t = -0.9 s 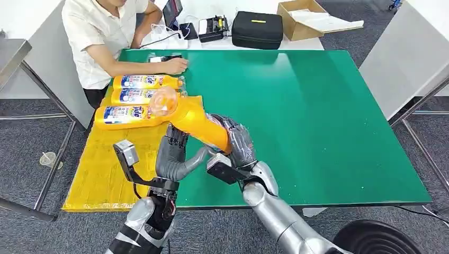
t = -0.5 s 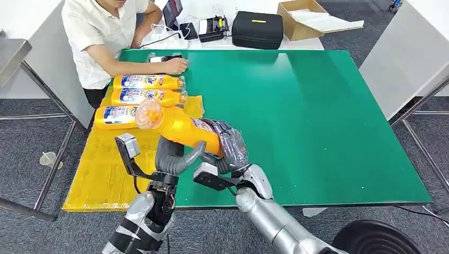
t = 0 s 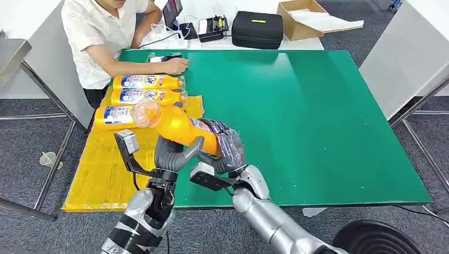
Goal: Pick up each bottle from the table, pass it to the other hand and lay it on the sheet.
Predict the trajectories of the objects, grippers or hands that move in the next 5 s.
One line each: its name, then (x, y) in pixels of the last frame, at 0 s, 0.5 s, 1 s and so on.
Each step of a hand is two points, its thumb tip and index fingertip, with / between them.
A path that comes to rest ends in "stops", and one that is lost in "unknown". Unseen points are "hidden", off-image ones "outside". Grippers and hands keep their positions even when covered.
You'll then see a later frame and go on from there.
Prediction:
orange Tide detergent bottle: (179, 127) (179, 127) (184, 130) (160, 131) (135, 133) (132, 141) (137, 149) stops
left robot hand: (201, 138)/(179, 104) (200, 138)/(188, 114) (204, 144)/(185, 118) (172, 147)/(162, 116) (143, 149)/(143, 117) (141, 156)/(147, 127) (147, 165)/(158, 134) (158, 168)/(171, 130) (168, 163)/(184, 125) (174, 163)/(186, 126) (182, 160)/(179, 122)
right robot hand: (197, 152)/(196, 119) (196, 154)/(196, 119) (198, 160)/(211, 118) (238, 160)/(259, 124) (265, 159)/(293, 130) (254, 158)/(287, 128) (250, 157)/(282, 126) (248, 158)/(279, 126) (249, 161)/(279, 128) (250, 164)/(283, 131) (243, 165)/(280, 130)

